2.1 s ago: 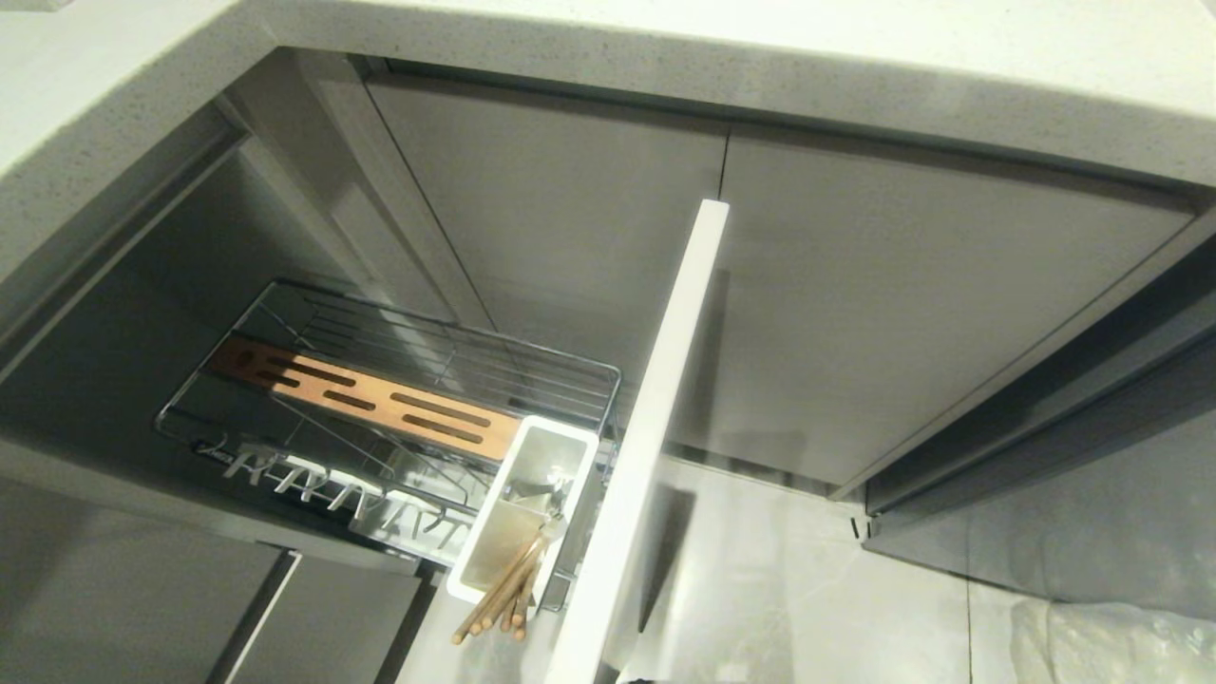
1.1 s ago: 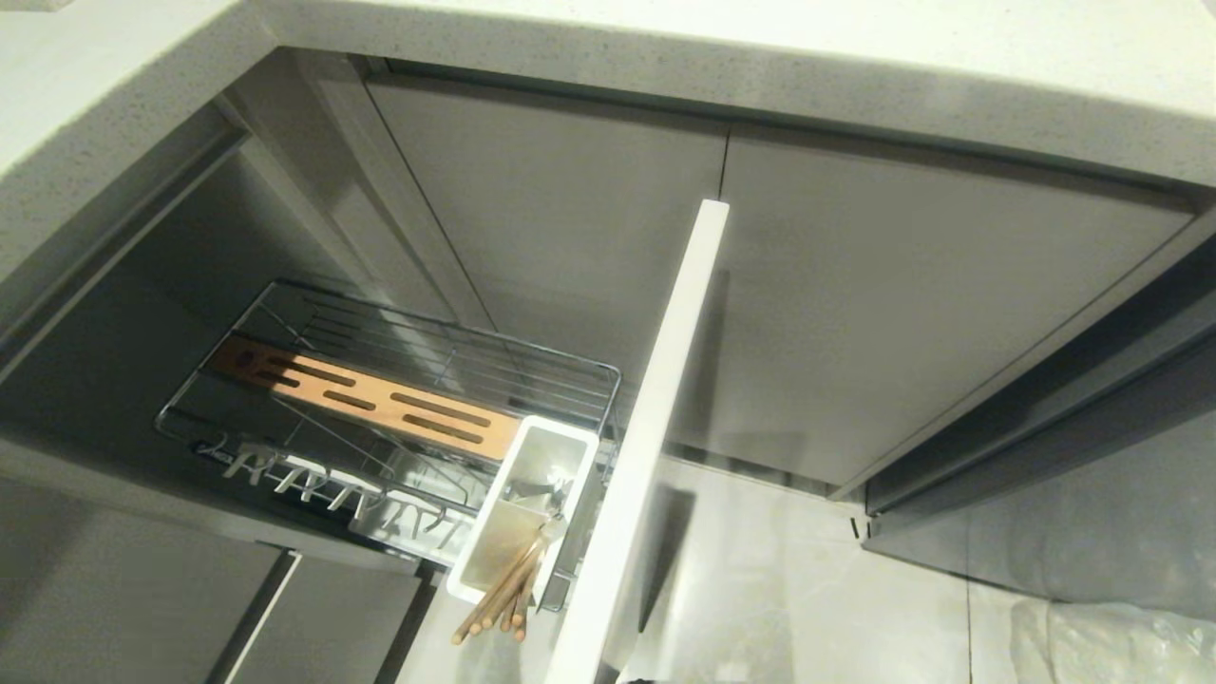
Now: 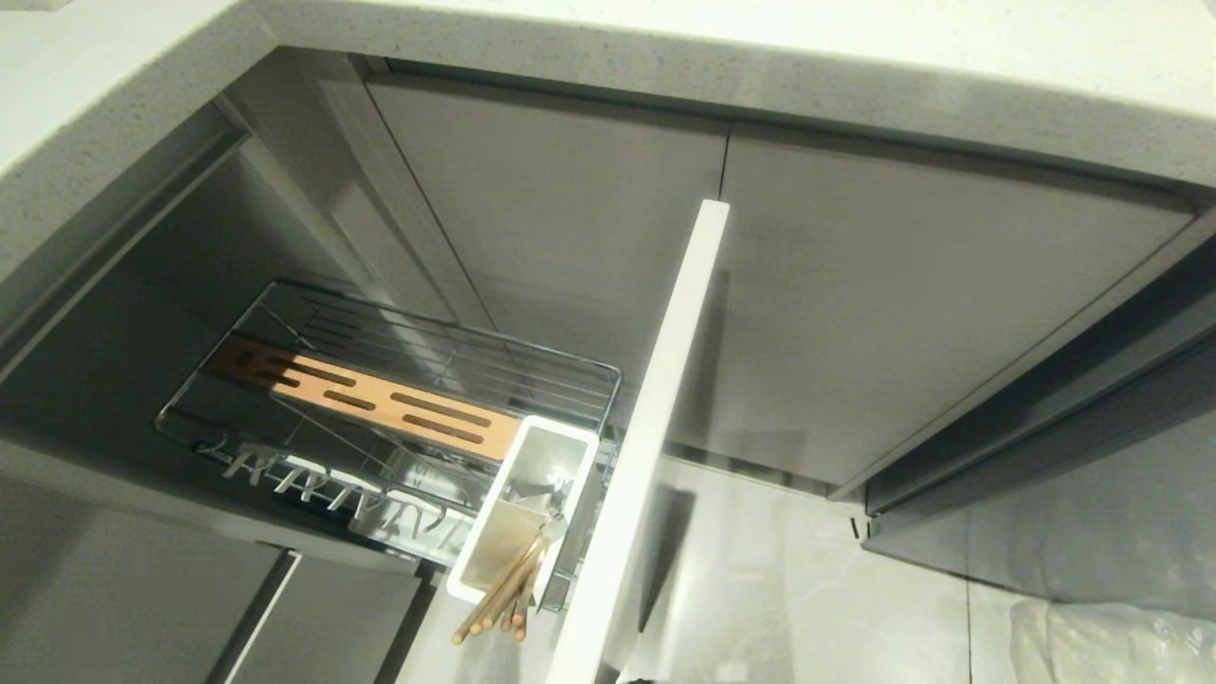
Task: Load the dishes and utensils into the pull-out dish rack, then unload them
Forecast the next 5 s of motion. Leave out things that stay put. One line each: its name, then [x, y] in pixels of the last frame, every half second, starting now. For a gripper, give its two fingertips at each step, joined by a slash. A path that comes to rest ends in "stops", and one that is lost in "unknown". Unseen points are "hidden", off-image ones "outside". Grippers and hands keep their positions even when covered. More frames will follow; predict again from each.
metal fork: hidden hidden hidden hidden hidden hidden hidden hidden [67, 289] [225, 460] [274, 500]
robot's left gripper: outside outside outside outside outside outside outside outside outside [99, 540]/[100, 541] [335, 512]/[338, 512]

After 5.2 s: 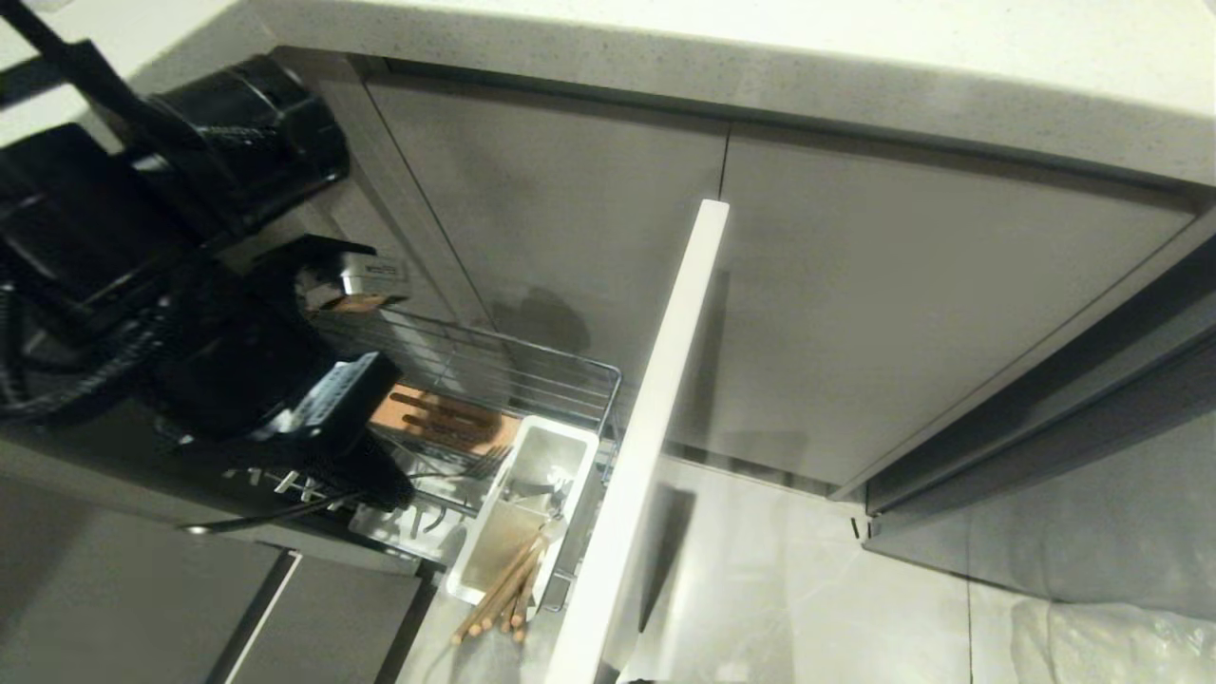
metal fork: [291, 513] [396, 512] [465, 502] [507, 494] [528, 502] [521, 509] stops
robot's left gripper: [397, 509]/[400, 509] [469, 518]/[472, 518] [498, 507]/[501, 507] [521, 501]/[524, 501] [534, 504]/[536, 504] [531, 507]/[542, 506] [498, 501]/[562, 495] [445, 468]/[542, 456] [405, 411]/[416, 410] [191, 253]/[193, 252] outside

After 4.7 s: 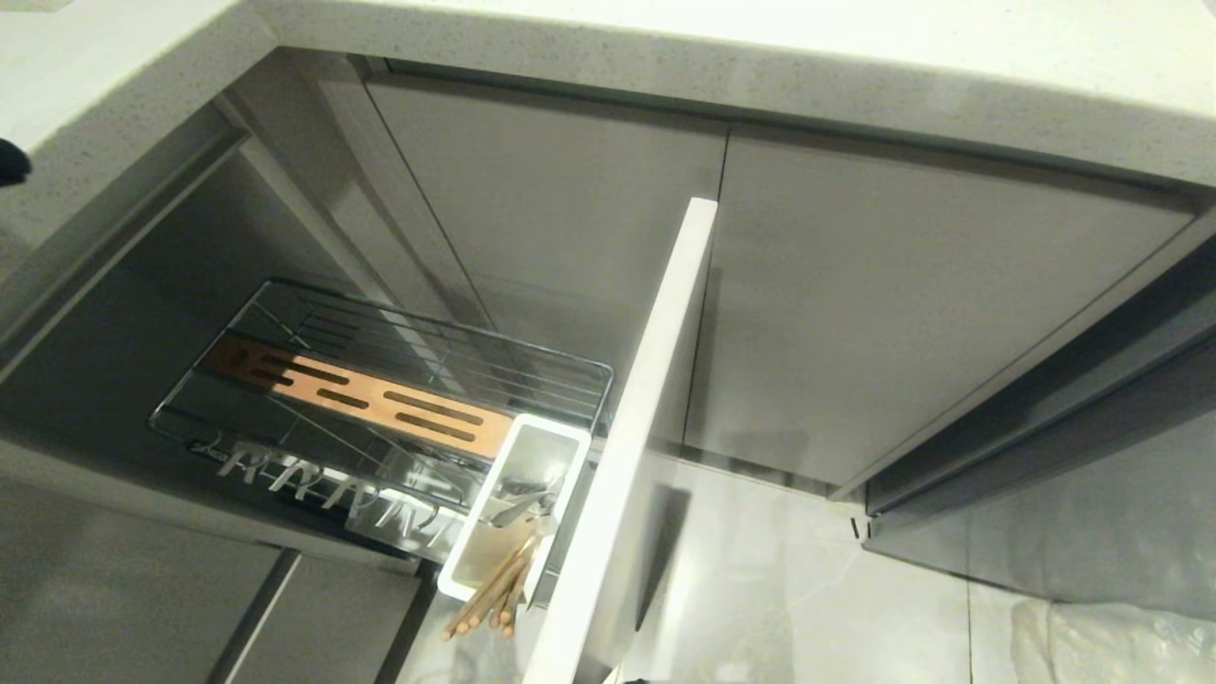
robot's left gripper: [28, 173]/[30, 172] outside stops

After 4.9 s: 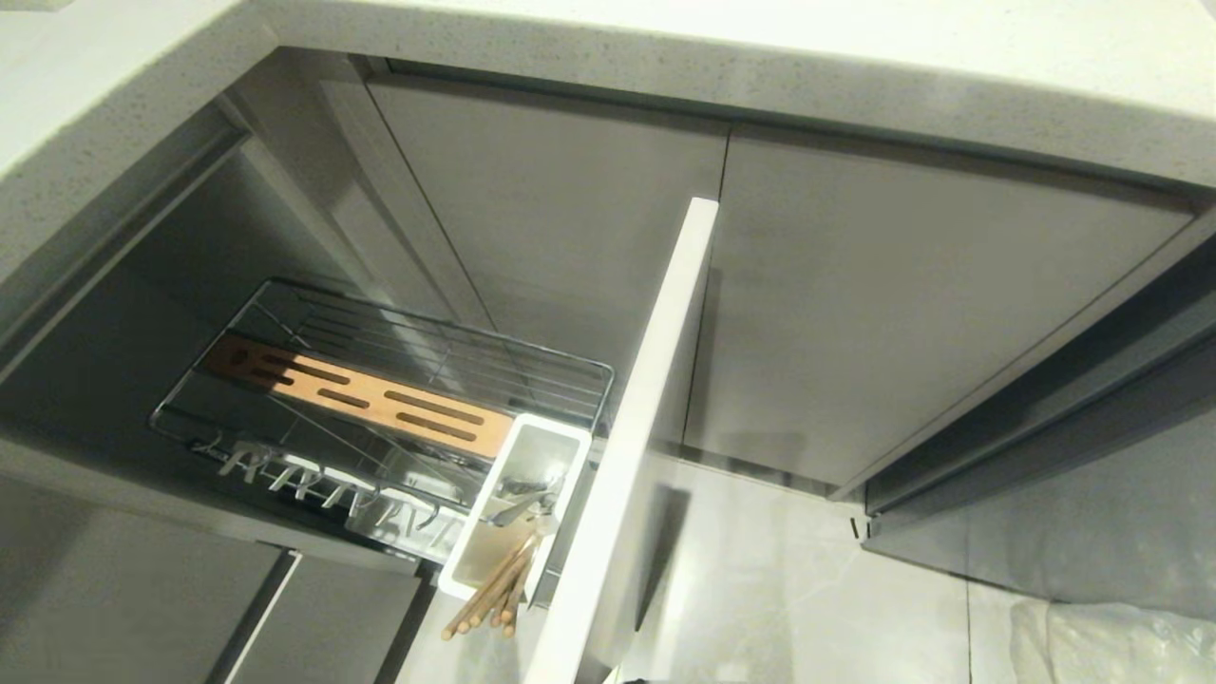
white bowl: hidden hidden hidden hidden [66, 128] [206, 236] [355, 293] [432, 314] [461, 326] stops
robot's left gripper: outside outside outside outside [41, 9]/outside [220, 132]/[220, 123] [356, 218]/[358, 210] [433, 249]/[434, 243] [442, 262]/[443, 256] [447, 278]/[447, 273] [442, 279]/[442, 273]

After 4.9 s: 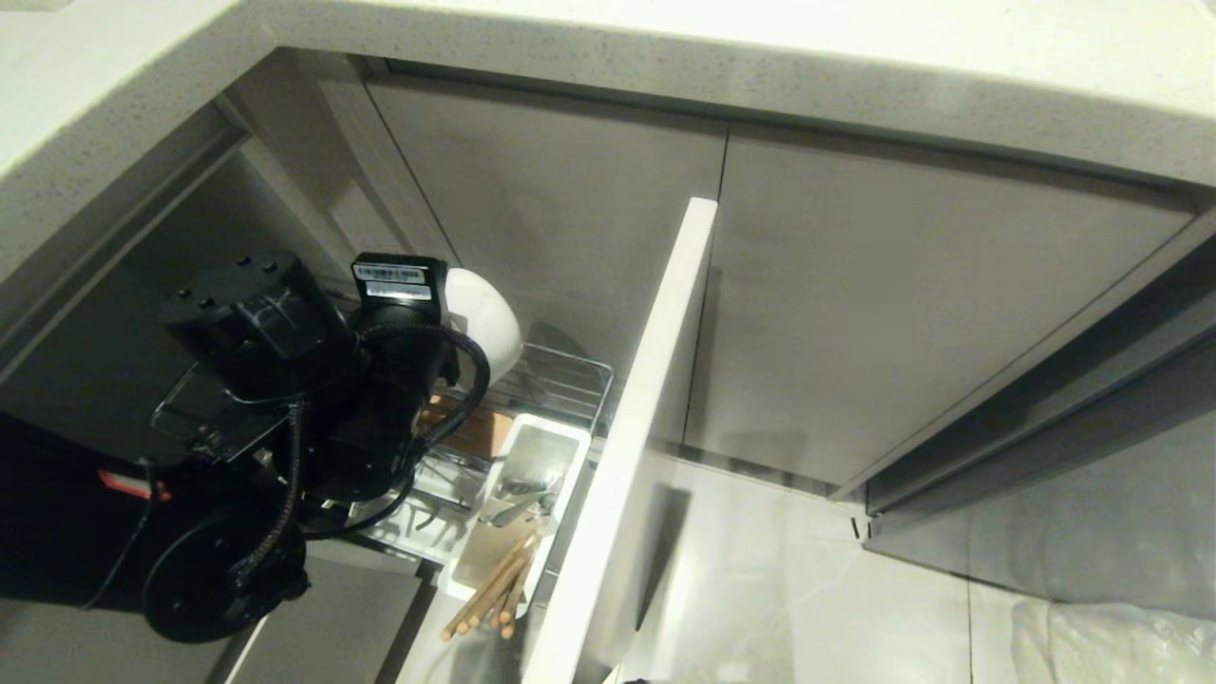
white bowl: [467, 331] [470, 340] [475, 344] [469, 350] [463, 356] stops
robot's left gripper: [442, 278]/[441, 272] [442, 289]/[441, 283] [442, 299]/[441, 294] [441, 308]/[440, 303] [447, 335]/[443, 305] [436, 358]/[428, 283] [384, 347]/[388, 290] [369, 256]/[370, 254] outside outside outside

